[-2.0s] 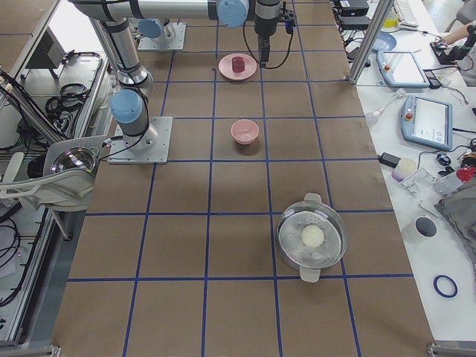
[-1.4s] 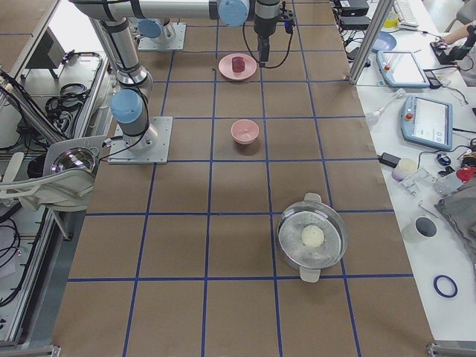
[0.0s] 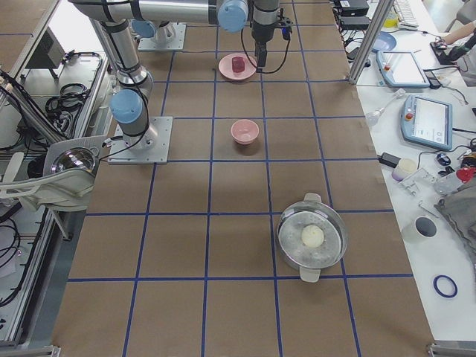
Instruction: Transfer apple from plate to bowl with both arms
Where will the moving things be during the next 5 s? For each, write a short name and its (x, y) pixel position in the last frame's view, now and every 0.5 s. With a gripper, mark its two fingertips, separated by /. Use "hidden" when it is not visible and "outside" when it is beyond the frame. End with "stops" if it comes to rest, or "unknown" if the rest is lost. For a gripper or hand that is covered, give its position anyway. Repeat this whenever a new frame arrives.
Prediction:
dark red apple: (238, 65) (238, 65) (238, 65) (239, 64) (245, 60) hidden hidden hidden (255, 57) stops
left gripper: outside outside outside (239, 69)/(239, 63) (245, 65)/(245, 59) (253, 60)/(253, 54) stops
right gripper: (260, 72)/(260, 65) (260, 75)/(260, 68) (260, 77)/(260, 71) (259, 79)/(259, 73) (254, 77)/(254, 71) (261, 90)/(261, 84) (258, 109)/(258, 102) (254, 129)/(254, 121) (249, 149)/(249, 141) (247, 147)/(247, 142) (247, 139)/(247, 135)

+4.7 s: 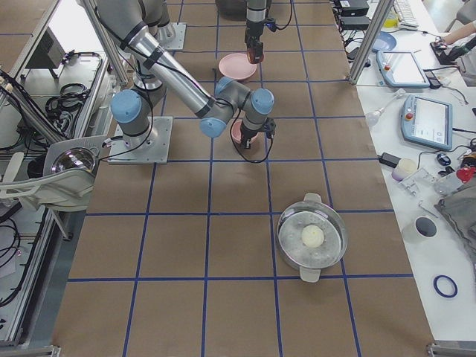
dark red apple: (255, 57) (256, 55) (257, 54) hidden hidden hidden hidden hidden hidden (241, 91) (241, 91)
pink bowl: (244, 132) (247, 118) (249, 104) (247, 91) (245, 91) stops
left gripper: (256, 60)/(255, 54) (257, 59)/(256, 53) (257, 58)/(256, 52) (256, 58)/(255, 52) (253, 60)/(252, 54) (251, 62)/(250, 56) (247, 69)/(247, 63) (243, 86)/(243, 80) (245, 75)/(245, 69) (248, 64)/(248, 57) outside
right gripper: (245, 146)/(245, 142) (248, 133)/(248, 130) (249, 119)/(249, 116) (246, 104)/(246, 100) (248, 106)/(249, 101) (250, 108)/(251, 102) (253, 109)/(254, 102) (260, 105)/(260, 98) (261, 95)/(261, 89) (262, 85)/(262, 79) (259, 73)/(259, 66)

